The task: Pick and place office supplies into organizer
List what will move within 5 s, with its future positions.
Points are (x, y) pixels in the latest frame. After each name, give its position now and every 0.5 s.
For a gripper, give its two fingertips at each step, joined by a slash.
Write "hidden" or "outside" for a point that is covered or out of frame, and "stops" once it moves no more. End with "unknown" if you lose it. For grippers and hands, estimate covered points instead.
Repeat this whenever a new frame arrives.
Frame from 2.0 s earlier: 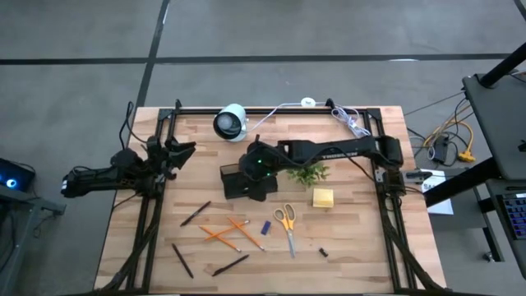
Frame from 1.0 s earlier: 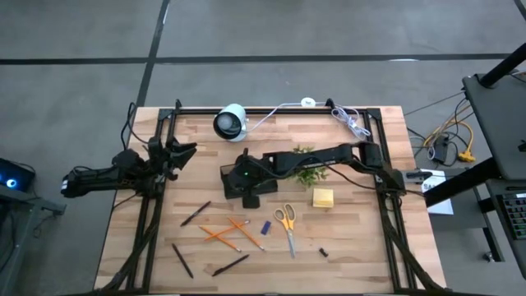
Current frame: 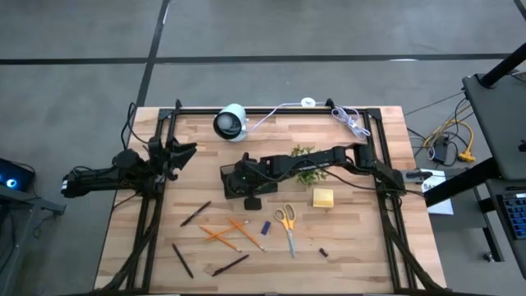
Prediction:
robot's right gripper: (239, 190)/(239, 190) (239, 191)/(239, 189) (239, 191)/(239, 187) (241, 188)/(241, 184) (271, 189)/(272, 186) (299, 200)/(302, 196) (318, 231)/(324, 222) (325, 253)/(332, 244) (322, 258)/(329, 250) stops

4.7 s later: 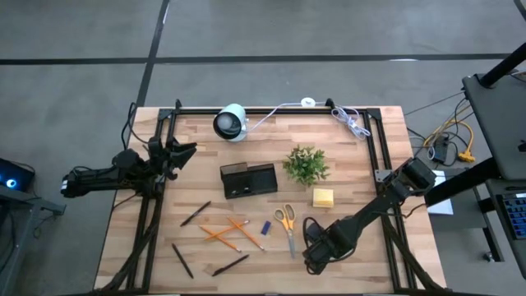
robot's right gripper: (320, 257)/(326, 250) (322, 255)/(326, 250) (322, 253)/(324, 251) (321, 252)/(321, 252) (303, 239)/(303, 239) (272, 213)/(272, 213) (245, 197)/(245, 197) (241, 178)/(241, 178) (233, 172)/(233, 172) (232, 183)/(232, 183) (231, 184)/(231, 184)

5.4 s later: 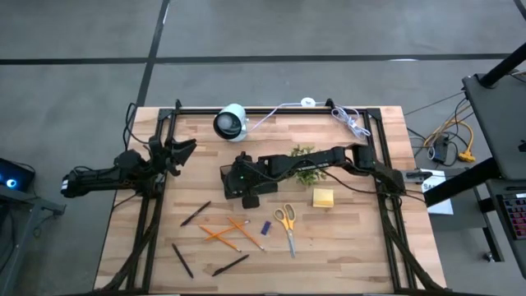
robot's right gripper: (235, 186)/(235, 186) (237, 187)/(237, 187) (239, 189)/(238, 186) (237, 187)/(236, 183) (242, 186)/(242, 182) (255, 185)/(255, 181) (277, 177)/(277, 173) (315, 188)/(316, 184) (324, 213)/(324, 201) stops

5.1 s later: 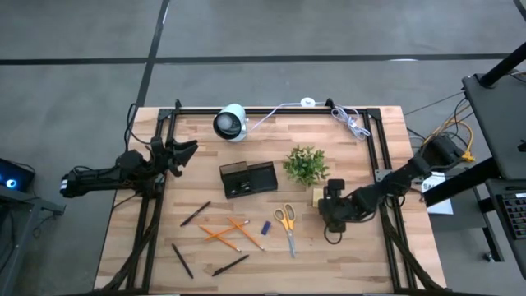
yellow sticky note pad: (323, 198) (323, 200) (324, 201) (321, 205) (310, 211) (292, 210) (271, 198) (261, 185) (259, 178) (260, 176) hidden
robot's right gripper: (324, 212)/(324, 198) (323, 207)/(323, 196) (325, 208)/(324, 205) (324, 210)/(324, 209) (309, 215)/(309, 214) (295, 210)/(295, 210) (274, 199)/(274, 199) (262, 184)/(262, 183) (262, 176)/(262, 175) stops

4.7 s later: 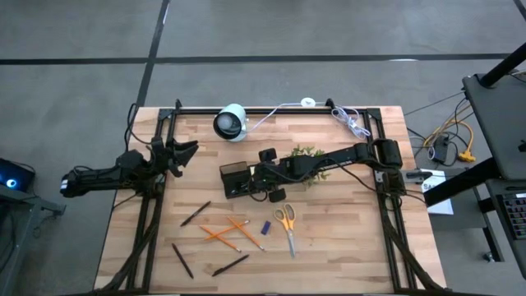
robot's right gripper: (262, 177)/(261, 173) (262, 178)/(261, 172) (263, 182)/(261, 173) (261, 179)/(261, 171) (265, 174)/(271, 167) (271, 188)/(278, 182) (283, 200)/(290, 194) (278, 210)/(287, 207) stops

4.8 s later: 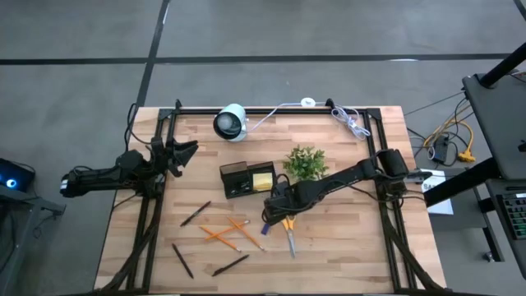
yellow-handled scissors: (288, 226) (288, 226) (289, 227) (290, 228) (290, 228) (289, 229) (285, 229) (277, 223) (263, 208) (245, 187) (240, 158)
robot's right gripper: (279, 212)/(287, 208) (279, 215)/(287, 212) (281, 218)/(287, 214) (284, 220)/(286, 218) (284, 220)/(286, 218) (283, 219)/(285, 218) (277, 218)/(278, 218) (276, 218)/(276, 218) (262, 200)/(262, 200) (243, 178)/(243, 178) (239, 146)/(239, 146)

